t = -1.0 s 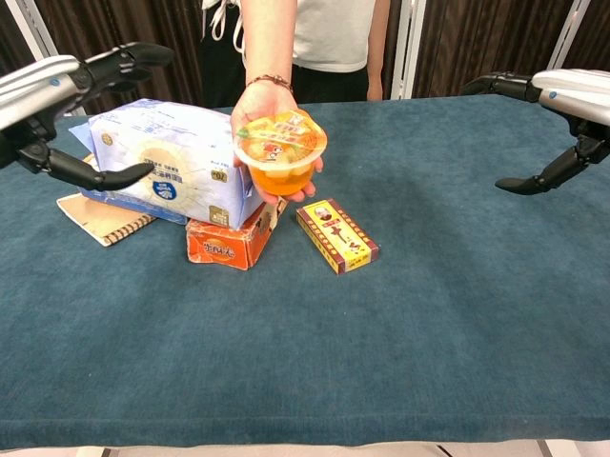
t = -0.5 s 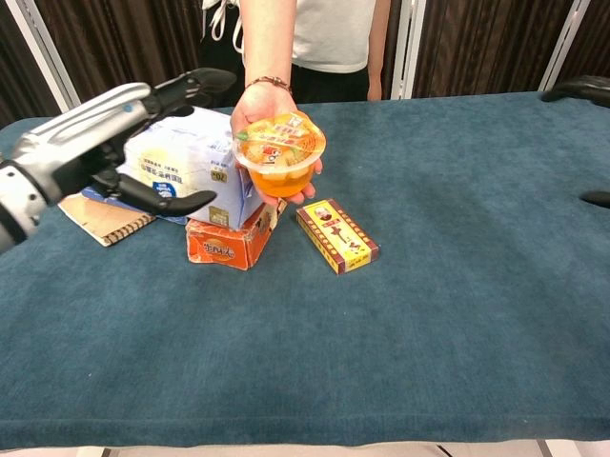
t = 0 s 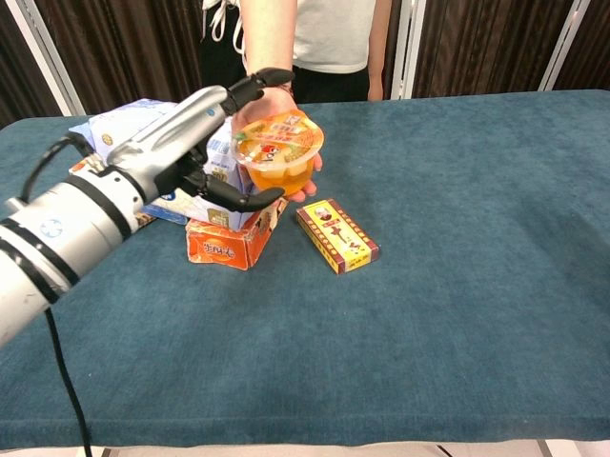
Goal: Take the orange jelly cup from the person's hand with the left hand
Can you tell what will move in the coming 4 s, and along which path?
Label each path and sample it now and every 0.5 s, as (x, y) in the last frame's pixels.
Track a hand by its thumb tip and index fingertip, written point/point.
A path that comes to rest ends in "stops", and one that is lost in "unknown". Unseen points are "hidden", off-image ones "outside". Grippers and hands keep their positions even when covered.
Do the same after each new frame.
orange jelly cup: (278, 152) (305, 159) (309, 164) (306, 158) (210, 99) (18, 172) (32, 284) (59, 293) (59, 293)
left robot hand: (284, 190)/(295, 75) (311, 192)/(323, 93) (324, 203)/(344, 125) (328, 177)/(326, 149) (236, 107)/(223, 74) (33, 172)/(10, 141) (39, 301)/(35, 238) (52, 335)/(49, 213) outside
person's hand: (236, 164)/(274, 203) (268, 173)/(299, 208) (260, 179)/(294, 215) (253, 166)/(290, 201) (227, 155)/(278, 193) (224, 129)/(278, 172) (214, 119)/(267, 162) (220, 97)/(268, 143) (222, 67)/(262, 120)

